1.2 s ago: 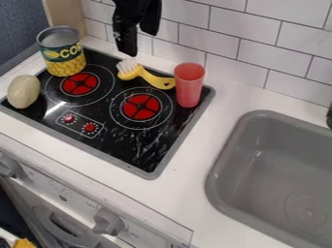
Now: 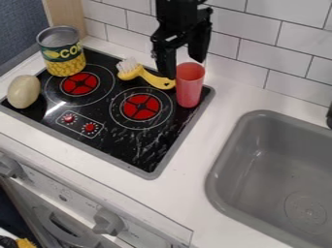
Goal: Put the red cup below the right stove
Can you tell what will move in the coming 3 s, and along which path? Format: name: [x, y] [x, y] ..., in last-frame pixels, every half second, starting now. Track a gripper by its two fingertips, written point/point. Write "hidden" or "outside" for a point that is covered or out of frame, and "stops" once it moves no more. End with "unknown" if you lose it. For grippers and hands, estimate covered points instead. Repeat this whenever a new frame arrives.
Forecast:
red cup: [189, 84] [188, 85] [188, 86] [183, 89] [159, 102] [136, 116] [113, 129]
black robot gripper: [169, 77]/[198, 61] [170, 83]/[199, 66] [172, 88]/[200, 71] [168, 95]/[197, 78] [145, 110]/[173, 92] [122, 124]/[150, 105] [99, 139]/[127, 118]

